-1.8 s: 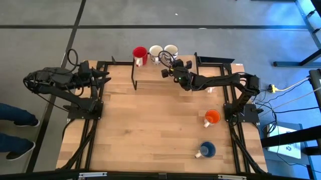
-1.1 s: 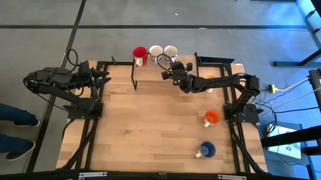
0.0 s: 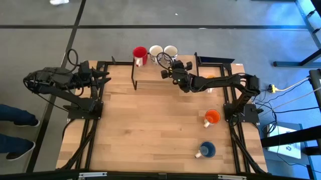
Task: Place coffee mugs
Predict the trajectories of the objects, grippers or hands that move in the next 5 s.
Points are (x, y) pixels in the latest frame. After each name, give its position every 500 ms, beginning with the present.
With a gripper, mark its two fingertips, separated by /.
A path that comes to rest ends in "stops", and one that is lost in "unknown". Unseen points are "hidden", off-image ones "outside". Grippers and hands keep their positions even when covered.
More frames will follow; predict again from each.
white mug with orange interior: (212, 118) (212, 118) (212, 118) (212, 118) (212, 118) (212, 118) (212, 118) (212, 118) (211, 118) (197, 120) (183, 121)
robot's left gripper: (110, 74)/(112, 79) (110, 74)/(112, 79) (110, 74)/(112, 79) (112, 80)/(113, 85) (125, 90)/(125, 95) (134, 95)/(135, 100) (135, 98)/(136, 102) (135, 98)/(136, 102) (135, 98)/(136, 103) (135, 100)/(135, 105) (134, 102)/(134, 107)
robot's right gripper: (170, 61)/(173, 60) (167, 62)/(175, 60) (170, 60)/(181, 56) (178, 86)/(184, 77) (193, 118)/(198, 111) (214, 113)/(222, 106) (213, 116)/(221, 110) (214, 115)/(218, 113) (215, 114)/(215, 114) (200, 114)/(200, 114) (182, 112)/(182, 112)

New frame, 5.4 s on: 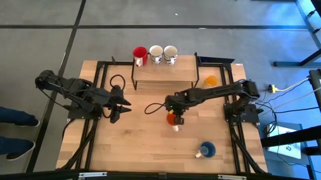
white mug with orange interior: (174, 120) (173, 120) (173, 120) (173, 120) (173, 120) (173, 120) (173, 120) (171, 118) (164, 112) (157, 106) (151, 94)
robot's left gripper: (131, 105)/(131, 110) (130, 107)/(130, 112) (130, 107)/(130, 112) (130, 107)/(130, 112) (131, 107)/(130, 112) (131, 107)/(130, 112) (131, 104)/(131, 110) (131, 104)/(131, 109) (131, 104)/(131, 109) (119, 101)/(118, 106) (110, 94)/(108, 99)
robot's right gripper: (173, 113)/(173, 113) (173, 113)/(173, 113) (173, 114)/(173, 112) (176, 121)/(177, 117) (175, 136)/(182, 130) (171, 134)/(178, 130) (171, 131)/(178, 127) (172, 130)/(175, 128) (173, 128)/(174, 128) (164, 127)/(165, 126) (150, 102)/(151, 101)

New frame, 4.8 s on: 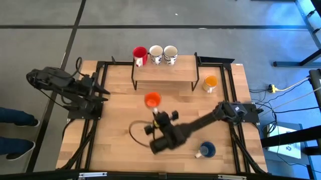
white mug with orange interior: (153, 102) (148, 79) (145, 70) (143, 70) stops
robot's left gripper: (111, 95)/(109, 100) (110, 93)/(109, 98) (111, 92)/(109, 97) (111, 92)/(109, 97) (111, 92)/(109, 97) (111, 92)/(109, 97) (111, 92)/(110, 97) (111, 92)/(109, 97) (111, 92)/(109, 97) (111, 91)/(110, 97) (118, 97)/(118, 102)
robot's right gripper: (154, 112)/(155, 111) (146, 86)/(147, 86) (145, 77)/(146, 76) (143, 79)/(144, 79) (142, 78)/(143, 78) (141, 79)/(143, 78) (139, 80)/(144, 78) (140, 79)/(146, 76) (139, 79)/(145, 76) (151, 107)/(157, 104) (176, 143)/(182, 139)

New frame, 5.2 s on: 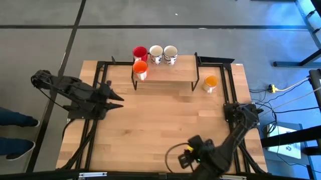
blue mug with white handle: hidden (206, 150) (206, 150) (206, 150) (191, 141) (182, 121) (180, 117) (179, 117) hidden (179, 117) (179, 117)
robot's left gripper: (124, 101)/(123, 106) (133, 106)/(133, 111) stops
robot's right gripper: (185, 150)/(191, 147) (212, 150)/(218, 148) (211, 146)/(217, 144) (208, 145)/(210, 144) (194, 133)/(194, 133) (180, 112)/(180, 112) (177, 111)/(177, 111) (177, 111)/(177, 109) (175, 119)/(177, 115) (178, 138)/(186, 134) (172, 139)/(179, 136)

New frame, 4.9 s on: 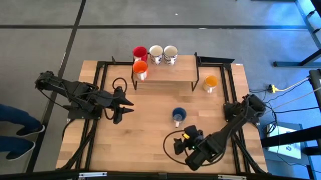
blue mug with white handle: (179, 117) (179, 117) (179, 116) (179, 114) (179, 115) (179, 115) (179, 115) (184, 117) (182, 120) (173, 123) (165, 126)
robot's right gripper: (174, 140)/(182, 136) (173, 136)/(181, 133) (173, 132)/(180, 129) (176, 123)/(184, 122) (176, 128)/(183, 124) (175, 127)/(182, 123) (176, 125)/(177, 124) (176, 124)/(177, 124) (174, 125)/(175, 125) (163, 133)/(164, 133) (159, 137)/(159, 137)

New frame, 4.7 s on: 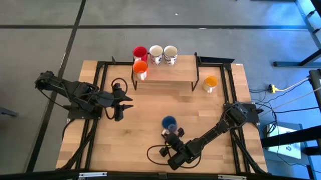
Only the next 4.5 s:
blue mug with white handle: (170, 125) (161, 126) (155, 127) (151, 128) (149, 129) (150, 129) (151, 127) stops
robot's left gripper: (133, 101)/(133, 106) (132, 105)/(133, 110) (132, 112)/(131, 117) (127, 119)/(125, 125) (127, 119)/(125, 125) (127, 119)/(125, 124) (127, 118)/(126, 124) stops
robot's right gripper: (162, 134)/(162, 134) (156, 137)/(156, 137) (149, 138)/(149, 138) (143, 139)/(143, 139) (144, 142)/(145, 140) (148, 142)/(150, 138) (152, 137)/(154, 133) (158, 135)/(161, 131) (151, 144)/(153, 139) (148, 150)/(150, 146)

